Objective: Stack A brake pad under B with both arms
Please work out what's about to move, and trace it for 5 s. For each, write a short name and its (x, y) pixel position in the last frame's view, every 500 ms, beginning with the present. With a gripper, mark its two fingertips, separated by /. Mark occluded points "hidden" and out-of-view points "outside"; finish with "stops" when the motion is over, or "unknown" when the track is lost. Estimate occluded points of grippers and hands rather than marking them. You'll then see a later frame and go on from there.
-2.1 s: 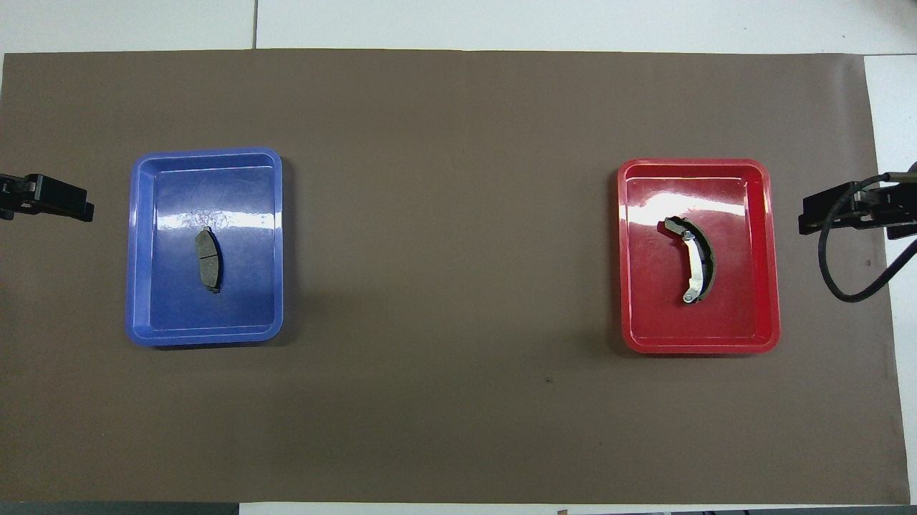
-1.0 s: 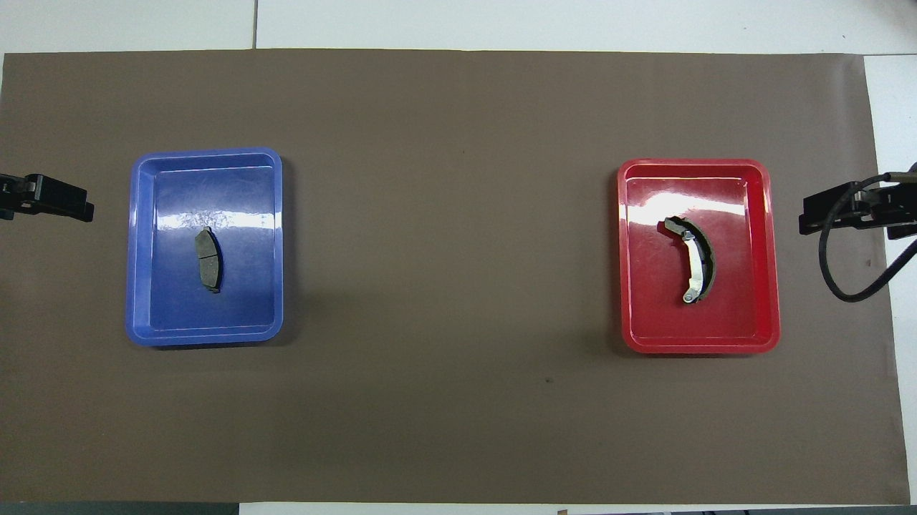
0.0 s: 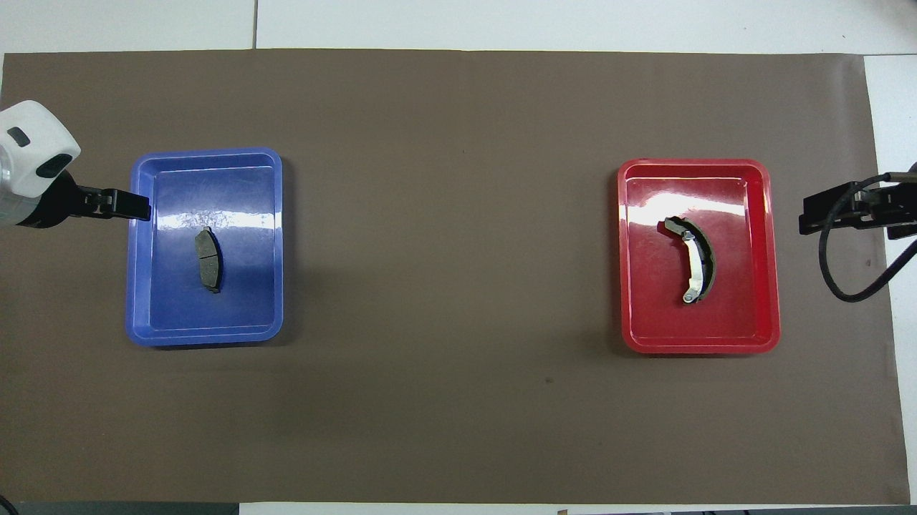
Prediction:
small dark grey brake pad: (209, 260) (209, 260) (209, 260) (210, 261) (213, 262) (219, 258) (301, 241) (401, 240) hidden hidden (461, 256)
robot's left gripper: (137, 209)/(71, 206) (196, 217)/(140, 219) (207, 233)/(172, 236) (213, 238)/(179, 242) (219, 246)/(199, 249) (224, 241)/(204, 244) (305, 219)/(283, 222) (411, 226)/(390, 230) (463, 232)/(443, 234) (473, 240)/(445, 241) (441, 221)/(394, 224)
robot's right gripper: (892, 228)/(808, 224) (892, 228)/(808, 224) (892, 228)/(808, 224) (892, 228)/(808, 224) (892, 228)/(808, 224) (884, 222)/(802, 217) (836, 230)/(768, 224) (755, 237)/(700, 235) (730, 247)/(679, 249) (721, 253)/(677, 255) (706, 258)/(684, 258)

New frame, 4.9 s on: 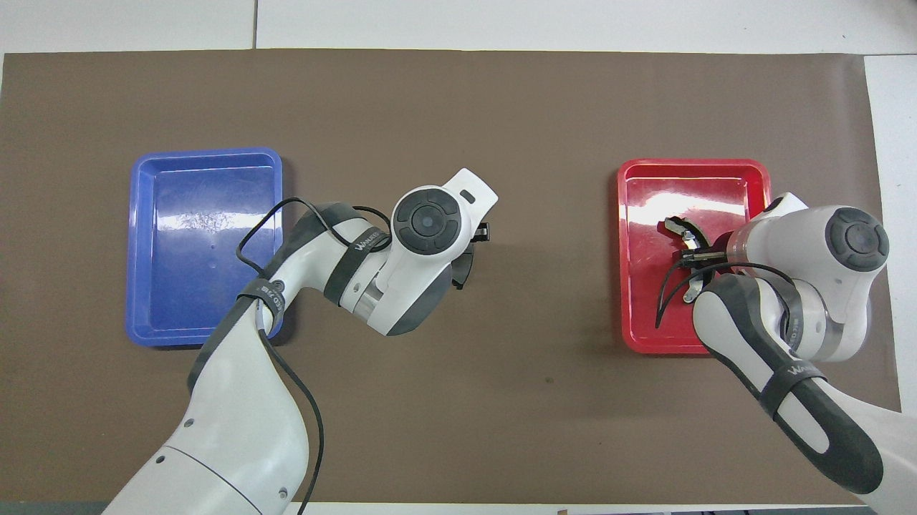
curved silver and black brake shoe: (693, 259) (687, 246) (619, 230) (535, 243) (480, 247) (468, 249) stops
robot's left gripper: (464, 229)/(419, 232) (349, 217)/(295, 217) (227, 200)/(166, 197) (157, 191)/(91, 194) (101, 196)/(29, 200) (69, 210)/outside (63, 214)/outside (66, 215)/outside (72, 217)/outside stops
robot's right gripper: (711, 258)/(680, 259) (703, 248)/(680, 247) (634, 234)/(609, 232) (543, 248)/(519, 244) (500, 251)/(477, 247) (490, 254)/(467, 251) (490, 256)/(468, 253) (488, 254)/(465, 250) (489, 255)/(465, 251) (507, 242)/(456, 233) (638, 196)/(578, 186)

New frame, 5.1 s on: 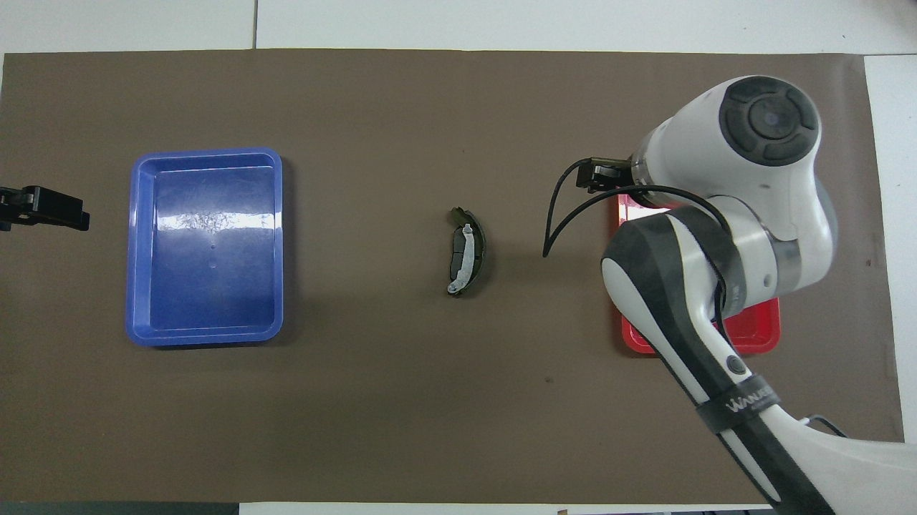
robot's right gripper: (658, 195)/(597, 185) (785, 206)/(714, 196) (879, 244)/(797, 234) (900, 238)/(816, 229) (889, 235)/(806, 226) (896, 242)/(811, 234) stops

